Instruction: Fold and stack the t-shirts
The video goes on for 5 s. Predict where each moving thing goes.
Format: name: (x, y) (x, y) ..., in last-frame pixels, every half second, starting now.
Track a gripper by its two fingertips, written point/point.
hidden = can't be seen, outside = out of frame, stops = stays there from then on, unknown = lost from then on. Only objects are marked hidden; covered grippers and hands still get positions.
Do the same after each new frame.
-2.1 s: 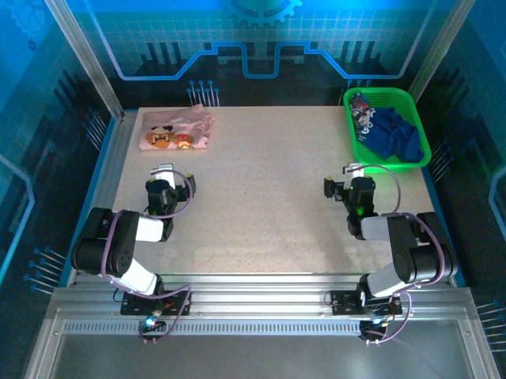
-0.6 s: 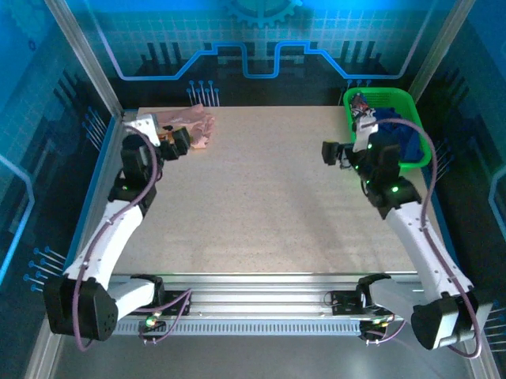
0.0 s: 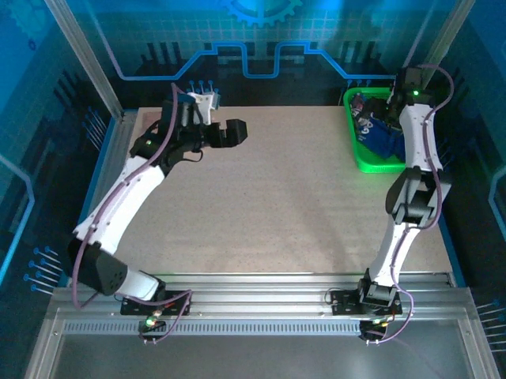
blue printed t-shirt: (385, 130) (384, 130) (382, 127) (377, 101) (270, 52) (237, 188) (240, 192) (240, 192) (240, 192) (238, 186) (235, 178)
robot's left gripper: (220, 129)/(245, 128) (206, 124)/(230, 133) (197, 124)/(226, 130) (174, 130)/(205, 130) (144, 112)/(177, 104) (155, 139)/(186, 134) (183, 200)/(210, 194) (173, 212)/(193, 199) (179, 199)/(191, 190) (191, 191)/(191, 191) (179, 165)/(180, 165)
robot's right gripper: (366, 115)/(392, 126) (366, 133)/(388, 145) (376, 138)/(377, 138) (375, 72)/(376, 72) (281, 18)/(281, 18) (277, 143)/(291, 154) (278, 182)/(295, 185) (263, 205)/(279, 206) (227, 212)/(241, 206) (235, 219)/(242, 215) (253, 176)/(254, 176)

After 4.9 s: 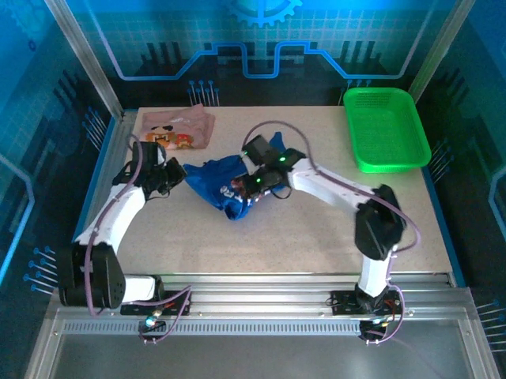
blue printed t-shirt: (235, 179) (241, 167) (251, 160) (253, 171) (262, 178) (264, 179) (264, 179) (265, 179) (265, 180) (264, 181) (255, 188)
robot's left gripper: (183, 174)/(183, 174) (164, 125)/(164, 125) (156, 126)/(156, 126) (172, 130)/(173, 130) (176, 150)/(196, 135) (204, 203)/(218, 191) (217, 209)/(226, 201) (227, 195)/(229, 194) (226, 180)/(227, 180) (212, 180)/(212, 180) (192, 150)/(193, 150)
robot's right gripper: (248, 188)/(249, 188) (290, 140)/(291, 140) (300, 129)/(300, 129) (297, 136)/(297, 136) (297, 142)/(313, 141) (304, 192)/(321, 194) (299, 191)/(316, 193) (301, 200)/(317, 202) (296, 221)/(312, 221) (315, 212)/(316, 212) (335, 162)/(336, 162)

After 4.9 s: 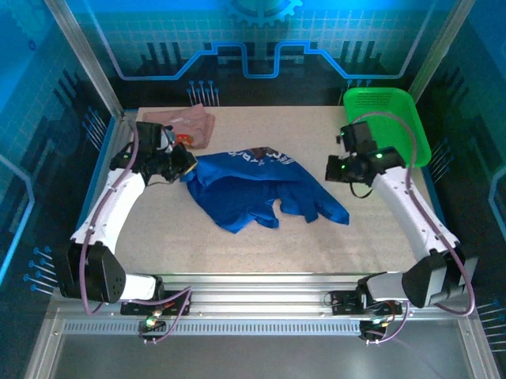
blue printed t-shirt: (256, 187) (251, 190) (250, 190) (250, 190) (250, 190) (252, 170) (262, 124) (261, 136) (261, 148) (259, 159) (255, 163)
robot's left gripper: (195, 163)/(195, 163) (197, 152)/(197, 152) (197, 159)/(197, 159) (197, 159)/(197, 159) (191, 157)/(191, 157) (174, 105)/(174, 105) (134, 42)/(135, 42) (73, 42)/(73, 42) (122, 12)/(123, 12) (177, 79)/(193, 69) (154, 107)/(176, 91)
robot's right gripper: (333, 173)/(333, 173) (300, 205)/(316, 203) (300, 223)/(313, 218) (304, 218)/(309, 216) (320, 197)/(321, 197) (349, 129)/(350, 129) (403, 70)/(404, 70) (421, 115)/(422, 115) (385, 101)/(385, 101) (335, 81)/(350, 88) (328, 132)/(353, 137)

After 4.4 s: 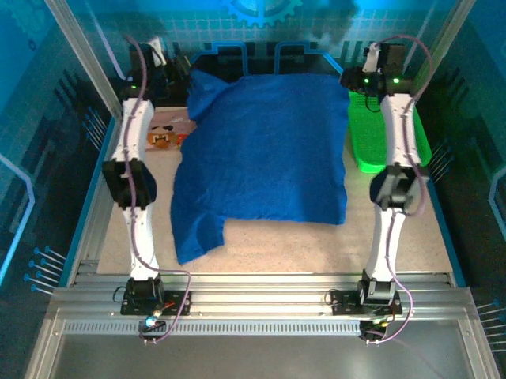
blue printed t-shirt: (260, 158) (256, 162) (252, 166) (248, 170) (248, 170) (249, 170) (250, 170) (250, 170) (250, 171) (256, 169) (260, 172)
robot's left gripper: (176, 66)/(184, 61) (160, 93)/(182, 78) (170, 209)/(190, 191) (171, 233)/(191, 214) (166, 234)/(185, 216) (171, 248)/(190, 232) (168, 249)/(183, 237) (171, 255)/(179, 248) (175, 250)/(175, 249) (168, 213)/(168, 212) (158, 217)/(158, 217)
robot's right gripper: (342, 79)/(352, 82) (324, 118)/(348, 123) (324, 214)/(345, 225) (318, 220)/(333, 228) (323, 218)/(330, 222) (328, 216)/(328, 217) (329, 217)/(330, 217) (331, 215)/(332, 216) (332, 213)/(332, 213) (337, 213)/(338, 214) (346, 222)/(346, 223)

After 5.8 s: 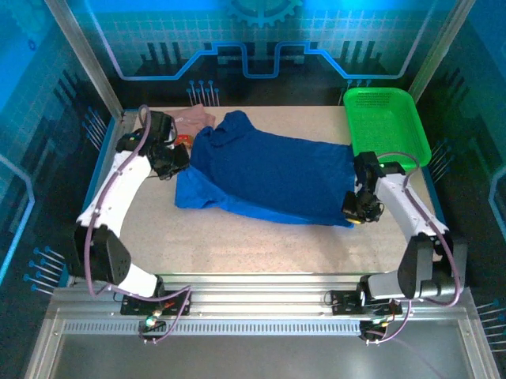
blue printed t-shirt: (266, 173) (268, 171) (269, 171) (269, 171) (269, 171) (268, 174) (267, 188) (266, 202) stops
robot's left gripper: (184, 166)/(184, 166) (196, 147)/(196, 147) (198, 138)/(219, 129) (172, 184)/(190, 170) (183, 191)/(194, 181) (183, 192)/(183, 192) (176, 228)/(176, 228) (166, 237)/(180, 225) (194, 223)/(209, 210) (208, 225)/(216, 217) (214, 216)/(215, 215)
robot's right gripper: (352, 220)/(352, 220) (350, 205)/(350, 205) (342, 184)/(361, 190) (341, 213)/(363, 223) (338, 215)/(355, 225) (353, 219)/(353, 219) (363, 234)/(363, 235) (355, 227)/(373, 236) (328, 206)/(352, 213) (316, 206)/(341, 210) (318, 205)/(343, 209)

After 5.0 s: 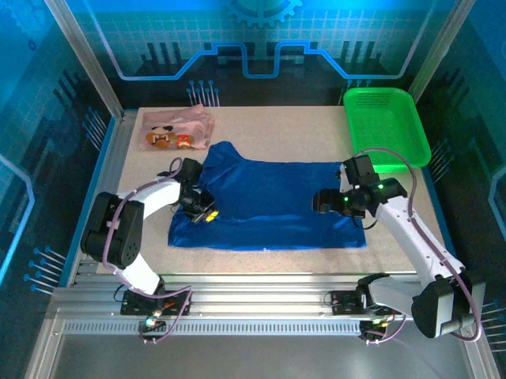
robot's left gripper: (214, 217)/(215, 215) (225, 197)/(226, 196) (226, 195)/(241, 188) (195, 213)/(210, 202) (191, 227)/(203, 217) (185, 211)/(202, 195) (207, 154)/(221, 150) (211, 157)/(221, 156) (210, 163)/(220, 162) (213, 166)/(220, 166) (209, 169)/(217, 170)
robot's right gripper: (318, 205)/(342, 209) (317, 204)/(342, 208) (316, 206)/(340, 210) (318, 219)/(342, 225) (329, 232)/(353, 237) (326, 214)/(353, 217) (317, 184)/(341, 186) (323, 186)/(346, 191) (323, 183)/(345, 187) (324, 177)/(346, 181) (324, 175)/(346, 180)

